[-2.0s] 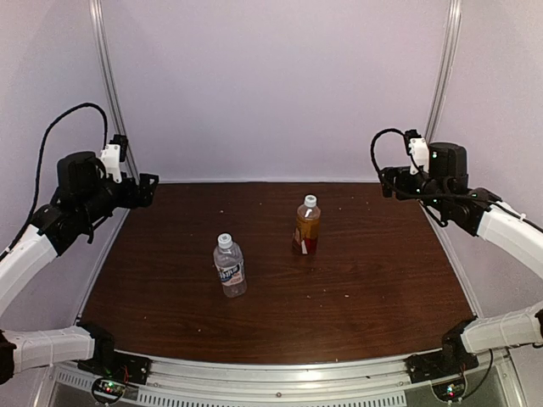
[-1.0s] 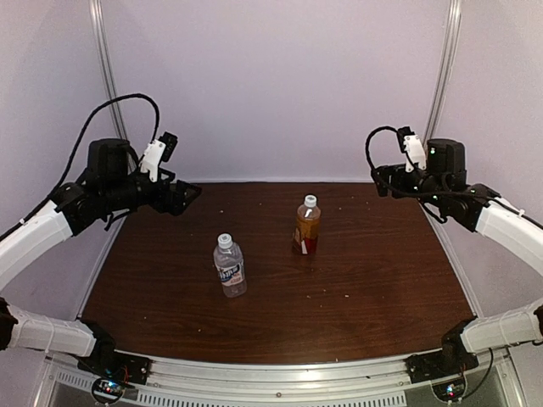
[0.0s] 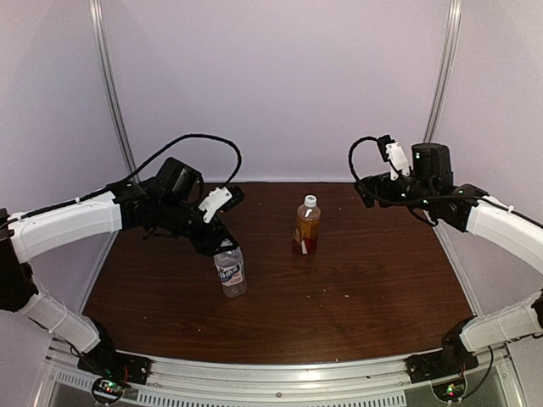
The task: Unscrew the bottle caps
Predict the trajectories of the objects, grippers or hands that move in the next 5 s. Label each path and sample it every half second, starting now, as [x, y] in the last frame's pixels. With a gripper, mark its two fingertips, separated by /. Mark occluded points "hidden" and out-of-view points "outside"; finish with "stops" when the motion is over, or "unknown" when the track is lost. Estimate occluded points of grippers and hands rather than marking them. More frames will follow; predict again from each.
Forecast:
clear water bottle: [230, 267] [231, 268] [242, 258] [272, 238] [283, 236] [284, 241] [284, 247] [284, 251] [285, 249] [284, 246] [286, 230]
white water bottle cap: [225, 241] [226, 240] [232, 227] [248, 200] [255, 195] [259, 198] [259, 205] [260, 209] [261, 208] [262, 204] [264, 190]
robot's left gripper: [228, 234]/[237, 247] [227, 241]/[233, 249] [235, 229]/[240, 236] [254, 201]/[256, 207] [264, 200]/[265, 206] [265, 202]/[266, 208] [265, 207]/[266, 218] [263, 195]/[263, 209] [266, 198]/[265, 207] [267, 198]/[267, 203] [264, 183]/[270, 184]
robot's right gripper: [355, 185]/[384, 178] [353, 186]/[383, 178] [346, 189]/[374, 177] [310, 225]/[318, 198] [279, 246]/[283, 218] [272, 251]/[272, 229] [272, 254]/[272, 237] [273, 260]/[270, 243] [274, 258]/[270, 242] [272, 253]/[272, 236] [271, 232]/[281, 216]

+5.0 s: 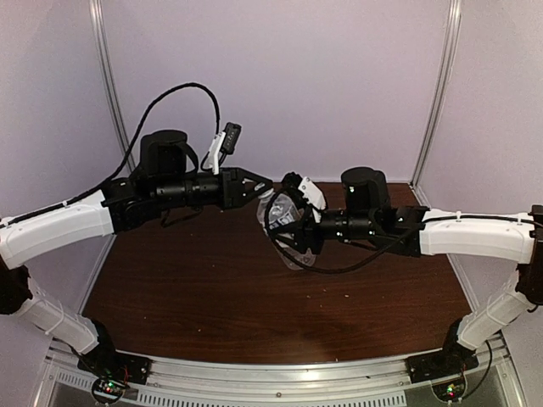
clear water bottle: [286, 230] [286, 239] [283, 257] [282, 259] [280, 251] [280, 239] [281, 238] [282, 253] [282, 261] [281, 262] [280, 254]
white water bottle cap: [264, 189] [262, 200] [256, 218] [257, 217] [257, 209] [257, 197] [257, 198] [255, 214] [255, 220] [255, 221] [254, 213]
robot's left gripper: [264, 183]/[270, 184] [259, 184]/[272, 193] [256, 183]/[255, 205] [267, 209]/[263, 223] [267, 208]/[265, 217] [260, 188]/[266, 190] [258, 187]/[269, 191] [255, 185]/[258, 203] [262, 200]/[258, 221] [264, 209]/[261, 224] [264, 211]/[262, 220]
robot's right gripper: [271, 232]/[281, 216] [272, 244]/[278, 227] [272, 266]/[268, 248] [273, 269]/[265, 252] [270, 265]/[264, 249] [266, 239]/[271, 224] [267, 243]/[272, 227] [271, 262]/[268, 245] [273, 270]/[265, 255] [273, 271]/[265, 256] [271, 267]/[265, 252]

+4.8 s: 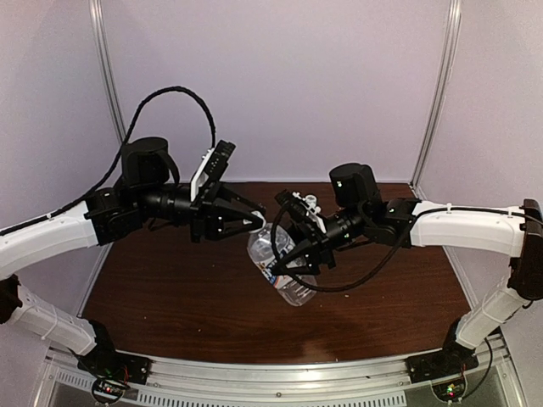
clear water bottle: [281, 261] [277, 238] [280, 233] [280, 247] [279, 257] [278, 251] [277, 244] [278, 237] [277, 242] [277, 251] [277, 254]
white water bottle cap: [255, 220] [252, 197] [256, 193] [255, 207] [255, 215] [253, 210] [250, 204] [252, 198] [252, 205] [251, 212] [251, 213]
robot's left gripper: [264, 214]/[262, 223] [257, 190]/[262, 193] [255, 185]/[264, 187] [244, 181]/[252, 198] [258, 197]/[256, 219] [263, 208]/[261, 218] [259, 197]/[262, 203] [255, 189]/[261, 190] [249, 185]/[263, 194] [247, 187]/[250, 211] [257, 204]/[256, 223]
robot's right gripper: [273, 271]/[265, 256] [264, 242]/[268, 227] [266, 237]/[271, 222] [269, 255]/[267, 239] [271, 266]/[263, 251] [270, 267]/[263, 252] [264, 252]/[263, 237] [265, 238]/[271, 224] [264, 247]/[268, 232] [265, 261]/[263, 245] [266, 262]/[261, 247]

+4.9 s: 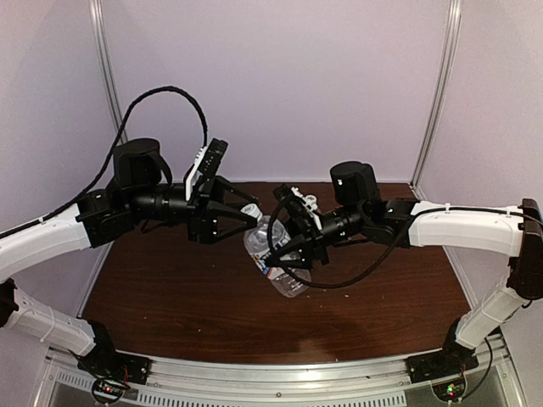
clear water bottle: [277, 254] [276, 256] [274, 245] [274, 233] [275, 235] [275, 244] [275, 252] [277, 254] [274, 240] [275, 232] [274, 237]
white water bottle cap: [251, 213] [250, 215] [248, 205] [250, 193] [250, 195] [250, 205] [251, 211] [253, 211] [250, 197] [249, 191] [249, 196]
robot's left gripper: [256, 202]/[256, 222] [257, 207]/[256, 219] [256, 203]/[256, 212] [253, 183]/[259, 185] [246, 177]/[258, 184] [237, 178]/[242, 199] [249, 193]/[247, 215] [256, 201]/[254, 215] [255, 194]/[256, 202] [250, 184]/[256, 185] [242, 178]/[255, 184]
robot's right gripper: [266, 262]/[261, 247] [266, 264]/[261, 249] [263, 258]/[261, 243] [261, 233]/[267, 219] [261, 236]/[267, 221] [262, 252]/[262, 236] [266, 261]/[260, 246] [267, 262]/[261, 247] [262, 250]/[260, 235] [261, 234]/[266, 221] [261, 241]/[264, 227]

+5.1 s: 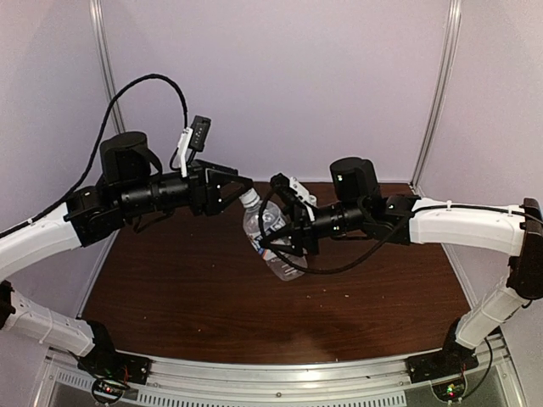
clear water bottle: [274, 238] [275, 249] [276, 253] [275, 252] [273, 246] [272, 237] [271, 233] [271, 249] [271, 254] [271, 254] [270, 242]
white water bottle cap: [249, 198] [251, 207] [251, 209] [251, 208] [249, 203] [248, 195] [247, 193] [244, 210] [245, 212] [247, 212] [245, 199]
robot's left gripper: [238, 174]/[252, 184] [242, 183]/[247, 206] [256, 200]/[255, 218] [258, 201]/[256, 213] [251, 189]/[255, 193] [249, 179]/[257, 180] [238, 173]/[253, 178] [248, 182]/[250, 201] [252, 196]/[247, 213] [253, 203]/[248, 216] [251, 196]/[251, 204]
robot's right gripper: [261, 243]/[263, 229] [265, 259]/[260, 244] [267, 261]/[260, 246] [266, 262]/[259, 247] [258, 244]/[259, 230] [258, 230]/[265, 216] [257, 237]/[262, 223] [259, 260]/[255, 245] [262, 266]/[254, 251] [262, 262]/[255, 248] [259, 252]/[256, 237]

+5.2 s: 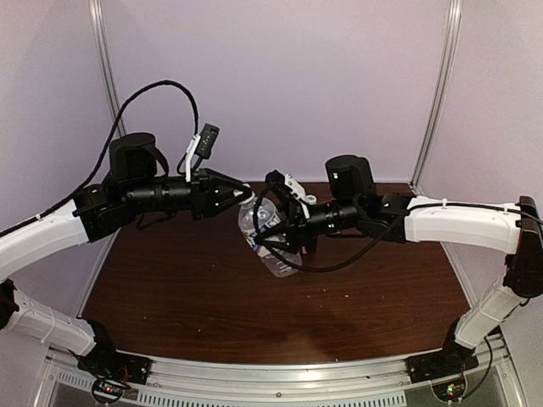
clear water bottle: [269, 235] [271, 230] [272, 235] [272, 249] [272, 254] [272, 254] [272, 254] [272, 245] [274, 227] [274, 236] [275, 247]
white water bottle cap: [244, 192] [247, 190] [247, 194] [248, 207] [248, 212] [249, 211] [248, 210] [248, 202] [251, 185] [251, 194] [252, 204]
robot's left gripper: [246, 188]/[250, 192] [244, 184]/[253, 186] [243, 183]/[256, 190] [247, 186]/[246, 207] [253, 194]/[248, 211] [254, 198]/[249, 214] [255, 202]/[250, 214] [253, 190]/[253, 196] [253, 177]/[262, 180] [245, 173]/[258, 184] [248, 183]/[250, 207]
robot's right gripper: [256, 239]/[259, 225] [257, 233]/[263, 219] [257, 238]/[262, 224] [261, 259]/[257, 243] [263, 263]/[257, 248] [263, 263]/[257, 247] [263, 262]/[257, 247] [259, 246]/[259, 231] [260, 229]/[266, 215] [261, 238]/[264, 224] [264, 255]/[260, 240]

